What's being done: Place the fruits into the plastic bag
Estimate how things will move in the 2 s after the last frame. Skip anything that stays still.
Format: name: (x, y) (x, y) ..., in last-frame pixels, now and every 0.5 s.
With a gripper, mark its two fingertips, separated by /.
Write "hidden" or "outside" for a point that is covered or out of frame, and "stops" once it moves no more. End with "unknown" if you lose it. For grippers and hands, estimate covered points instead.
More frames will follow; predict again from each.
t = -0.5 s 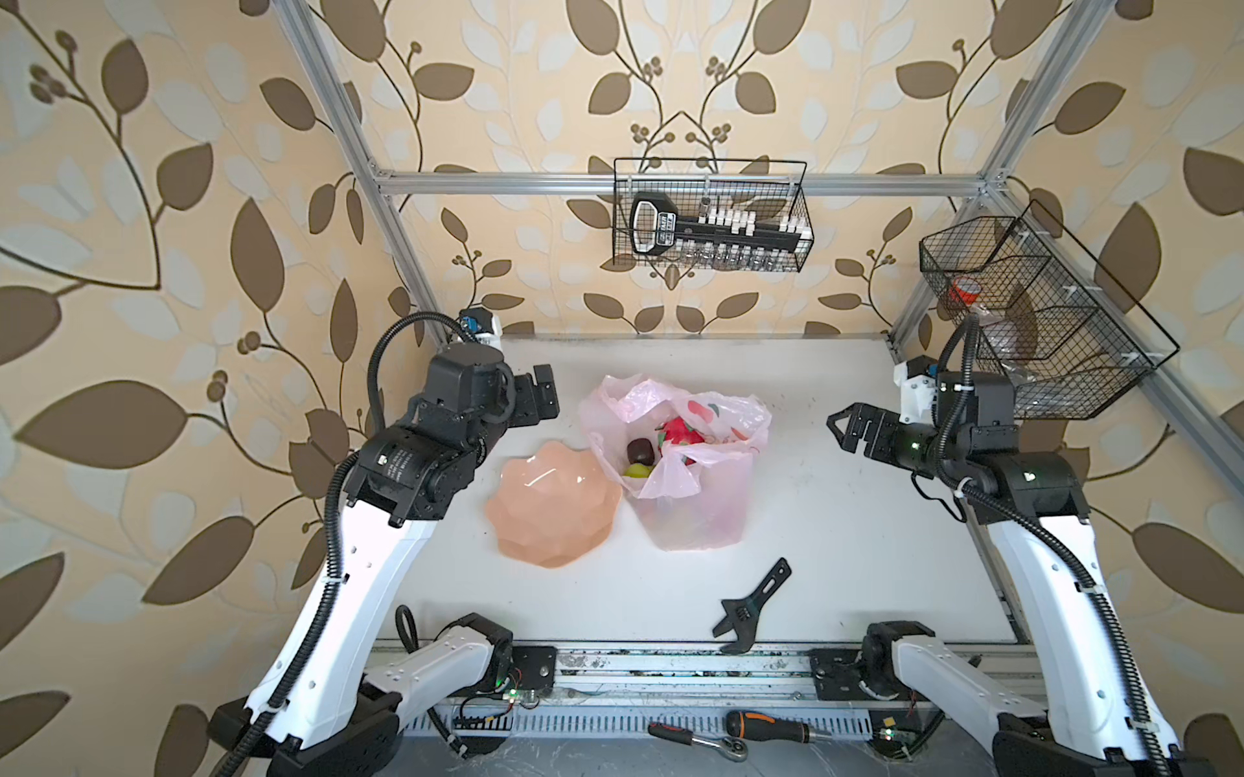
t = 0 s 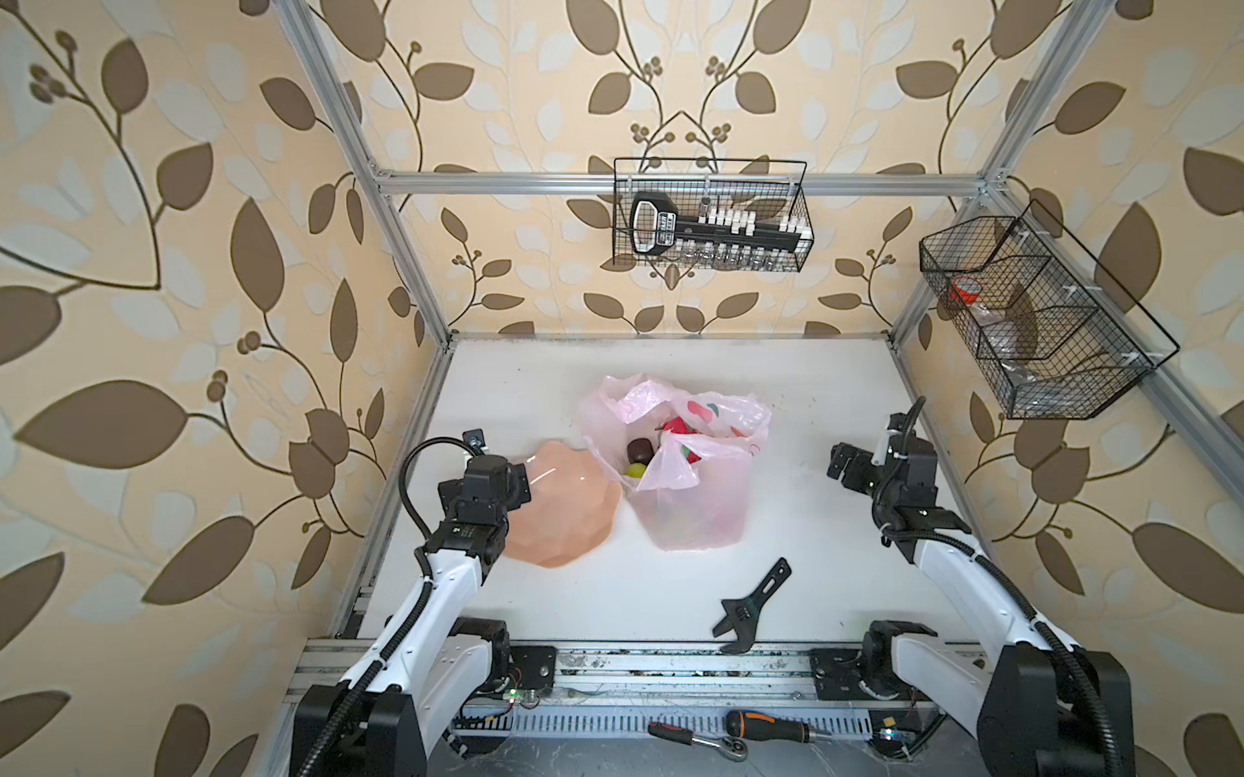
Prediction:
robot's left gripper: (459, 483)/(510, 471) (489, 456)/(536, 450) (512, 459)/(557, 460) stops

